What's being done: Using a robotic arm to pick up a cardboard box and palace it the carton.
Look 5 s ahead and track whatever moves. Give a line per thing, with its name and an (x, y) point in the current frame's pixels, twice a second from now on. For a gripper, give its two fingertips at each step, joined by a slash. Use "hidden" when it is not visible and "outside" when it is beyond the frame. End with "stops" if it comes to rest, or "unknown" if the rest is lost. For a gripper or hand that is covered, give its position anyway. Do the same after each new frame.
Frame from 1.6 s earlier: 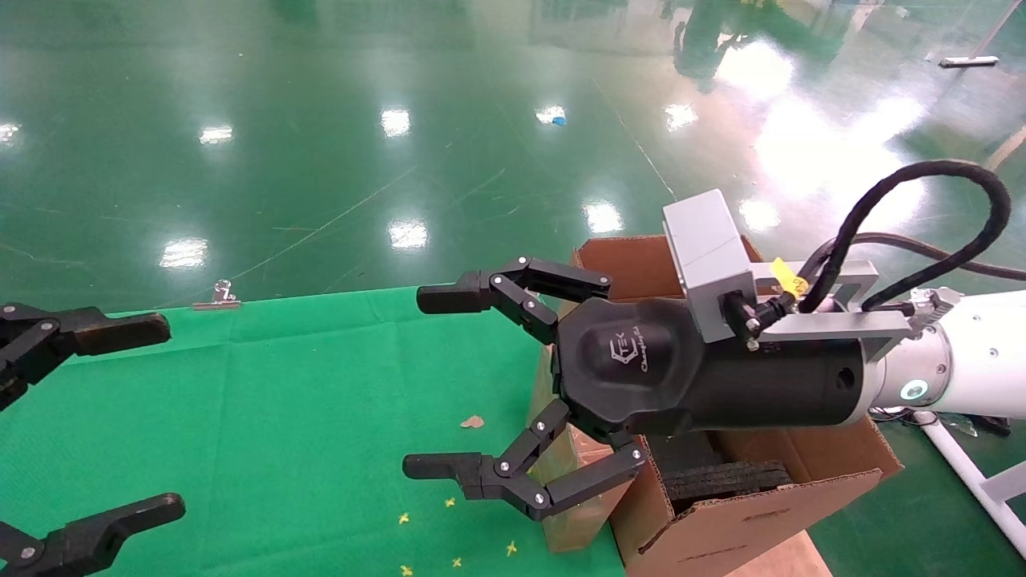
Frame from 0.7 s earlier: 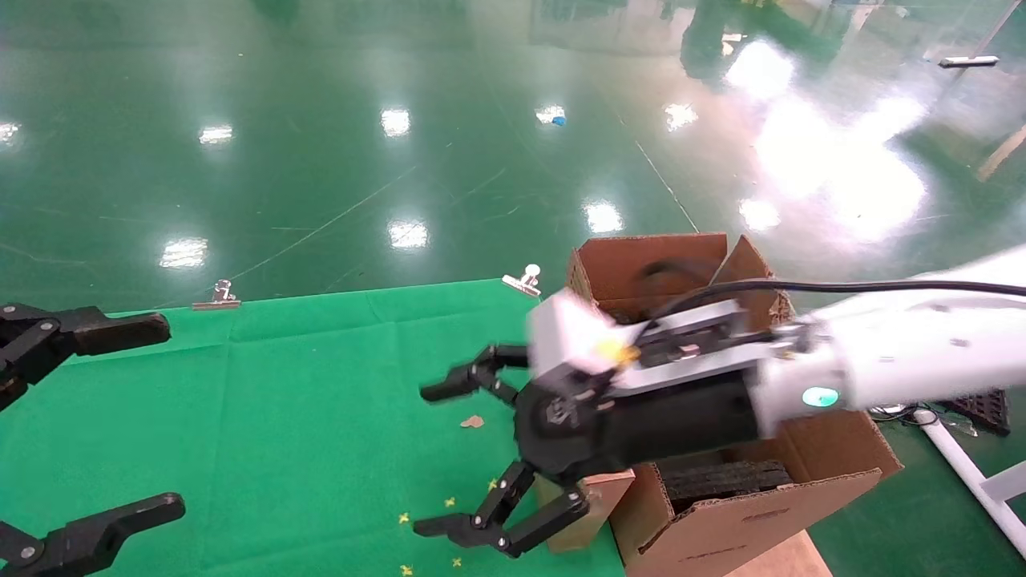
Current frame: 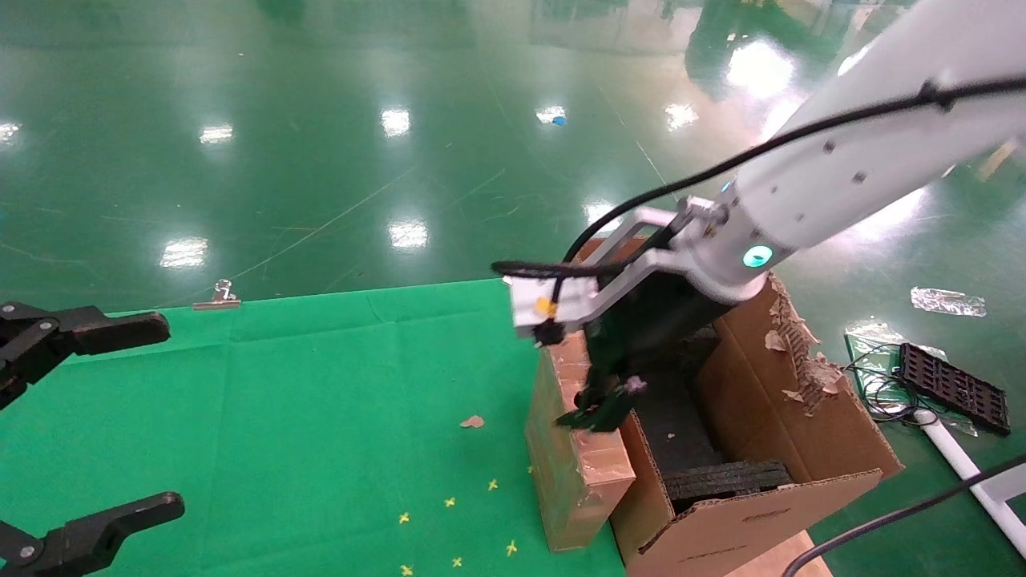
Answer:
small brown cardboard box: (577, 441) (577, 441) (577, 441) (577, 441) (577, 441) (578, 440) (587, 406) (605, 240) (712, 223) (780, 313) (778, 363)
robot's left gripper: outside/(37, 405) outside/(37, 405) outside/(37, 405) outside/(37, 405) outside/(37, 405) outside/(37, 406) (59, 566)/(52, 414) (82, 521)/(77, 438) (89, 487)/(88, 465) (90, 483)/(88, 468) (85, 510)/(81, 446)
robot's right gripper: (548, 435)/(536, 359) (606, 448)/(587, 373) (610, 462)/(601, 388) (577, 415)/(618, 372) (552, 419)/(600, 389) (556, 436)/(601, 406) (569, 447)/(600, 425) (575, 318)/(589, 309) (730, 224)/(742, 220) (782, 324)/(794, 321) (789, 352)/(801, 349)

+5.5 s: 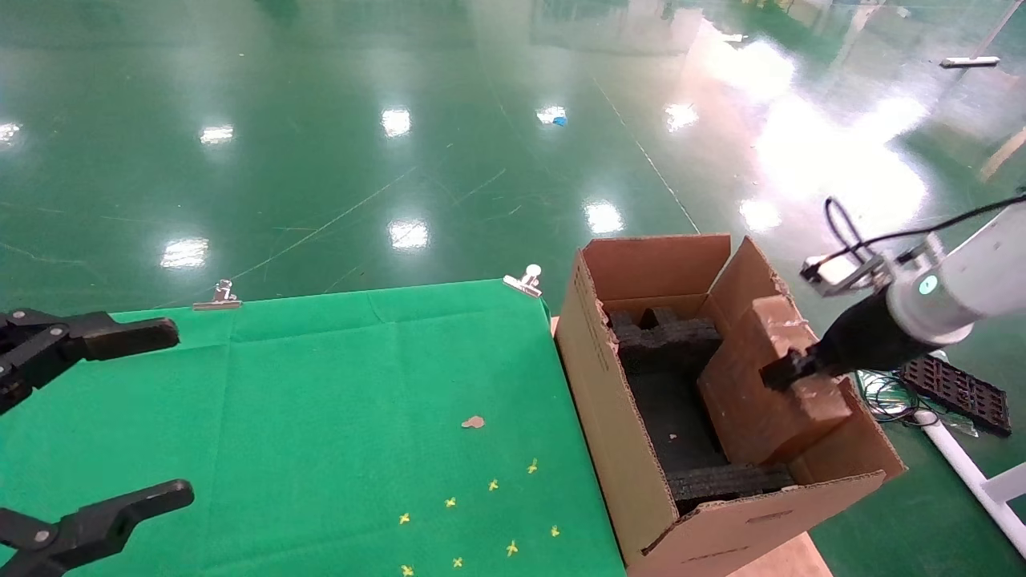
small brown cardboard box: (773, 383) (747, 394) (749, 391) (737, 412) (721, 420) stops
robot's left gripper: (65, 556)/(58, 419) outside/(39, 407) stops
robot's right gripper: (774, 387)/(786, 385) (745, 403)/(755, 401) (747, 398)/(758, 396) (742, 382)/(766, 377) (731, 255)/(773, 242) (691, 208)/(736, 188) (569, 260)/(603, 230) (484, 311)/(510, 262) (436, 383)/(452, 296) (428, 481)/(431, 344) (428, 478)/(432, 342)

